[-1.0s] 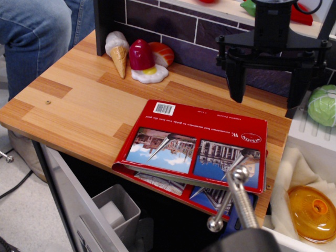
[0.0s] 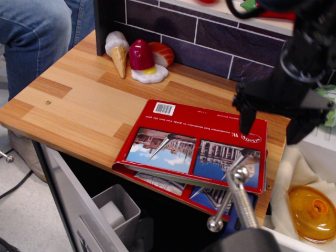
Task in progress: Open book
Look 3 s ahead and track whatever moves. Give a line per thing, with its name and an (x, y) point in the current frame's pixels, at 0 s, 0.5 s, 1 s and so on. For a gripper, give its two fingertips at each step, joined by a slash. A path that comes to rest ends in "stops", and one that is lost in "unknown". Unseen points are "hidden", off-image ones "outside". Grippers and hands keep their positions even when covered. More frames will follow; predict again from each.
red book: (194, 154) (194, 154) (194, 154) (194, 153) (192, 151) (188, 144) (182, 142)
black robot gripper: (245, 134)/(290, 145) (259, 148)/(297, 158) (246, 155)/(285, 165) (231, 148)/(267, 161) (217, 125)/(259, 142) (166, 81)/(212, 98) (126, 74)/(172, 89)

